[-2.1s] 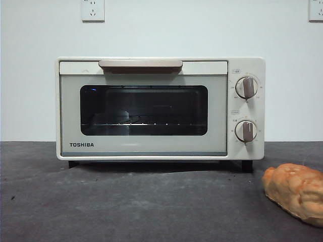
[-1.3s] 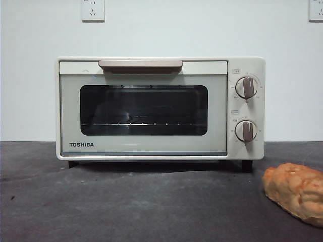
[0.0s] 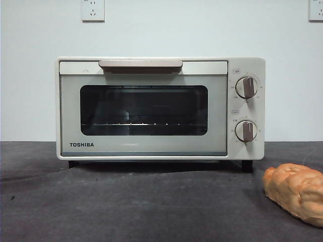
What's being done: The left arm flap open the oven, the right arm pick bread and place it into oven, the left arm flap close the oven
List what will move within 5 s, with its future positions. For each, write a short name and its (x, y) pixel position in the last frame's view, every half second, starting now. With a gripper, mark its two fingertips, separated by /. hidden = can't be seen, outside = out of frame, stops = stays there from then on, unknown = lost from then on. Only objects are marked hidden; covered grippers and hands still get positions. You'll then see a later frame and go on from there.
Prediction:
golden bread loaf: (295, 194) (295, 194) (295, 194) (296, 194) (294, 183) (297, 68) (301, 32) (301, 32) (301, 32) (300, 32) (277, 33)
oven door with window and brown handle: (144, 108) (144, 108) (144, 108) (144, 108) (144, 108) (144, 108) (144, 108) (141, 111) (137, 128) (134, 171) (134, 174)
left gripper: outside outside outside outside outside (68, 20)/(71, 16) (122, 56)/(125, 52) (137, 74)/(141, 71) (147, 93)/(152, 89) (127, 87)/(132, 84) (50, 54)/(55, 51)
right gripper: outside (310, 24)/(322, 30) (283, 132)/(322, 126) (269, 191)/(320, 174) (278, 183)/(305, 171) (280, 71)/(306, 66) (290, 34)/(313, 37) (291, 35)/(313, 37) (290, 35)/(313, 37) (287, 35)/(311, 37) (255, 33)/(286, 40)

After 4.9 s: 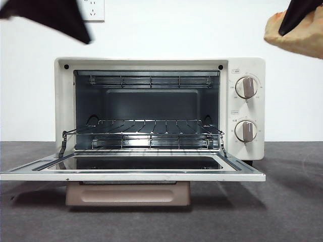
golden bread loaf: (296, 33) (224, 56) (177, 102) (179, 113) (173, 117) stops
left gripper: (87, 43)/(91, 39) (2, 68)/(7, 64) (1, 66)/(3, 63) (1, 66)/(4, 63) (1, 66)/(4, 63) (1, 66)/(4, 62) (2, 63)/(8, 59) (6, 60)/(13, 54) (3, 77)/(9, 73) (16, 131)/(21, 127) (29, 178)/(34, 174)
right gripper: (281, 34)/(306, 38) (198, 52)/(235, 62) (161, 94)/(192, 102) (166, 104)/(196, 112) (158, 88)/(201, 107) (191, 39)/(232, 66) (273, 7)/(292, 31) (295, 0)/(308, 22) (298, 0)/(310, 21) (300, 0)/(312, 23) (300, 0)/(312, 23)

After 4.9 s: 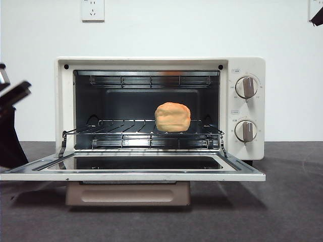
golden bread loaf: (173, 117) (173, 117) (175, 111) (173, 113) stops
oven door with window and brown handle: (134, 174) (134, 174) (138, 140) (144, 109) stops
left gripper: (28, 176)/(33, 172) (34, 183)/(39, 178) (48, 159)/(51, 155) (61, 99)/(63, 95) (39, 38)/(43, 33) (13, 16)/(16, 12) (1, 17)/(4, 13) (1, 16)/(4, 12) (1, 12)/(5, 8) outside outside
right gripper: (300, 0)/(312, 23) (300, 0)/(312, 23) (300, 0)/(312, 23) (300, 0)/(312, 23) (306, 0)/(317, 23) (294, 0)/(306, 12) (286, 0)/(298, 6) stops

